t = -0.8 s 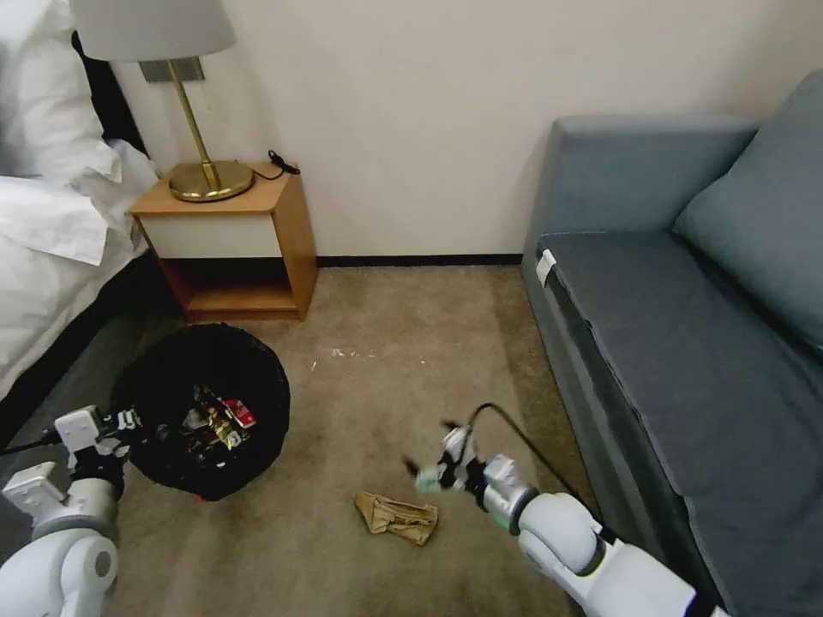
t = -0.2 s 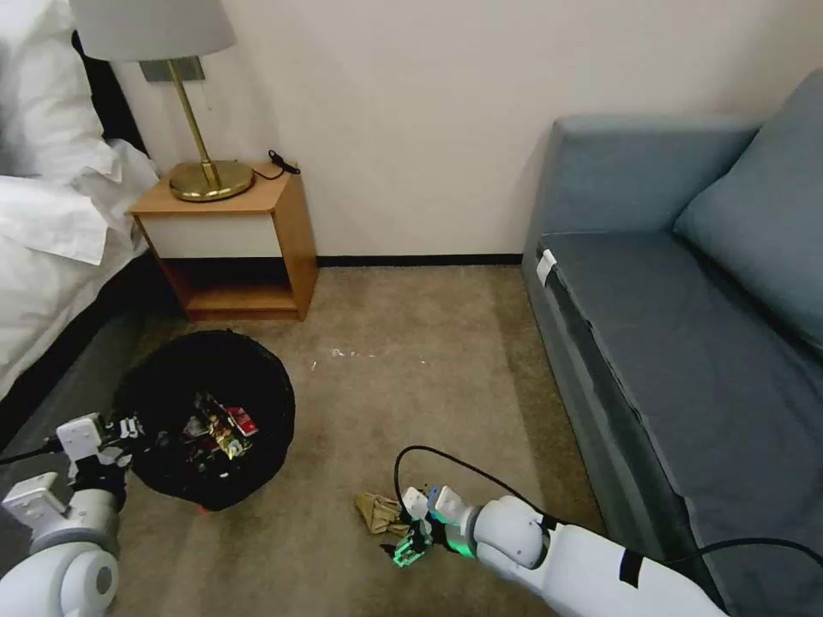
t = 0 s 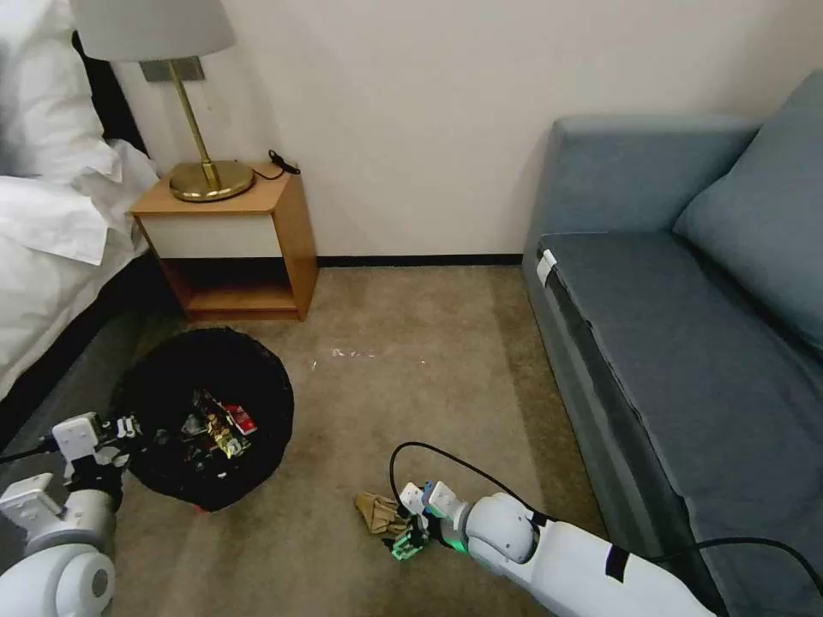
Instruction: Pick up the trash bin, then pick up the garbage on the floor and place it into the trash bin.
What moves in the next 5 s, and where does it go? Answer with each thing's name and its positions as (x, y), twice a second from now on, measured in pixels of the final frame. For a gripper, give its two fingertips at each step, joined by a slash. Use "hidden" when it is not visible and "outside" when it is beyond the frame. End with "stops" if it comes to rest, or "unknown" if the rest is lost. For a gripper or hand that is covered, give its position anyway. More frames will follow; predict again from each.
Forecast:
trash bin with black liner: (203, 419) (206, 422) (203, 420) (202, 425) (207, 423) (210, 416) (212, 416) (211, 402) (209, 429) (209, 450) (213, 449)
crumpled brown paper bag: (396, 518) (393, 518) (392, 509) (363, 351) (264, 334) (208, 364) (211, 428) (233, 407) (231, 433) (230, 454) (231, 455)
robot's left gripper: (128, 399)/(131, 398) (130, 402)/(134, 400) (129, 401)/(133, 399) (129, 406)/(133, 404) (136, 403)/(140, 402) (139, 397)/(143, 395) (139, 398)/(143, 396) (137, 402)/(140, 400) (145, 447)/(147, 445) (120, 424)/(150, 408) (97, 362)/(178, 355)
robot's right gripper: (409, 494)/(383, 540) (415, 505)/(402, 528) (406, 509)/(406, 509) (379, 374)/(379, 374) (272, 323)/(272, 323) (233, 384)/(233, 384) (233, 397)/(214, 416) (357, 286)/(312, 310) (497, 273)/(436, 287) (527, 312)/(464, 318) (569, 351)/(499, 360)

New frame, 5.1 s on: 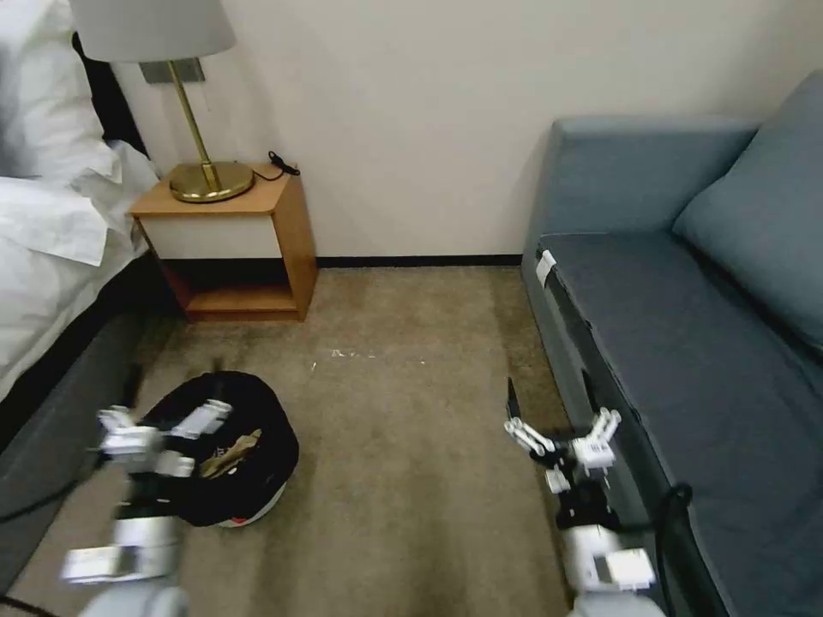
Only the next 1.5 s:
robot's left gripper: (151, 369)/(227, 365) (221, 387)/(287, 391) stops
robot's right gripper: (587, 379)/(513, 386) (617, 402)/(539, 402) stops

